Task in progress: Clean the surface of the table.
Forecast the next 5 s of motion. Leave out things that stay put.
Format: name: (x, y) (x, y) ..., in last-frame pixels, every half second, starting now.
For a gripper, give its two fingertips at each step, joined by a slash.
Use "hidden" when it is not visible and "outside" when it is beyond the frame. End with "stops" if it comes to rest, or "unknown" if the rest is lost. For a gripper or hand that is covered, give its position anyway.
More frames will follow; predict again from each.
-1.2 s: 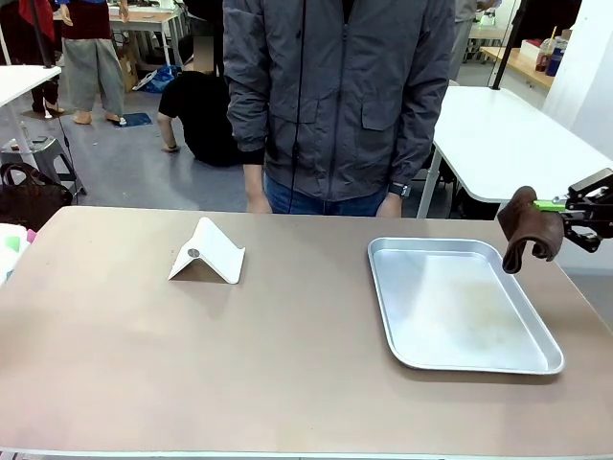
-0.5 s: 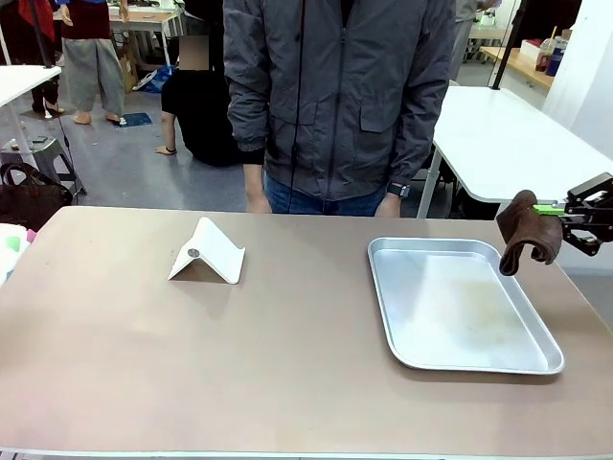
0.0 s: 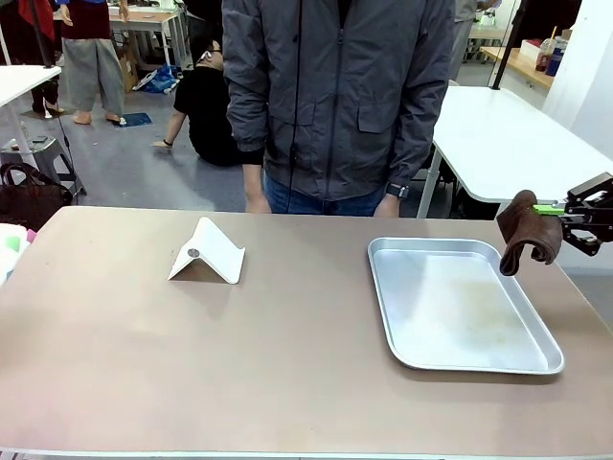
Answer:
pink lint roller with black handle: (2, 251) (2, 251) (6, 245) (79, 183) (147, 175) (167, 197) (178, 203) (207, 222) (214, 233) stops
brown cloth: (529, 230) (529, 230) (511, 219) (414, 207) (339, 242) (329, 259) (328, 262) (329, 272) (333, 276) stops
robot's left gripper: outside outside outside (29, 152)/(28, 164) (107, 157)/(104, 168) (132, 178)/(128, 188) (146, 184)/(140, 193) (185, 197)/(177, 203) (197, 207)/(188, 212) (199, 208)/(190, 212) (199, 214)/(191, 218)
robot's right gripper: (533, 219)/(534, 212) (533, 219)/(534, 212) (509, 208)/(510, 201) (413, 190)/(413, 184) (341, 232)/(339, 227) (329, 250)/(327, 245) (326, 252)/(324, 247) (328, 263)/(326, 258) (331, 267)/(329, 263) stops

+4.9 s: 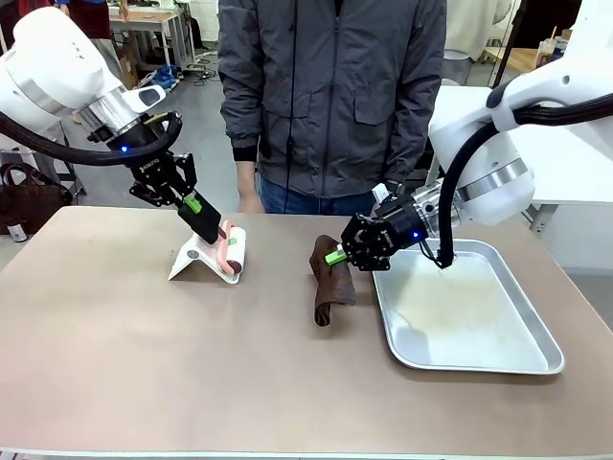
brown cloth: (332, 278) (330, 281) (329, 281) (329, 281) (333, 288) (341, 289) (342, 286) (341, 289) stops
robot's left gripper: (199, 212)/(190, 216) (199, 216)/(191, 220) (201, 215)/(192, 220) (204, 213)/(190, 220) (207, 210)/(185, 222) (200, 198)/(165, 218) (170, 183)/(135, 207) (148, 178)/(119, 209) (97, 214)/(87, 255) (94, 222)/(99, 263) (91, 214)/(97, 254)
robot's right gripper: (330, 268)/(327, 263) (328, 271)/(325, 267) (328, 271)/(325, 266) (330, 272)/(324, 263) (338, 276)/(323, 255) (349, 281)/(321, 256) (351, 263)/(320, 245) (343, 228)/(325, 202) (375, 270)/(374, 231) (440, 261)/(444, 214) (460, 258)/(467, 209)

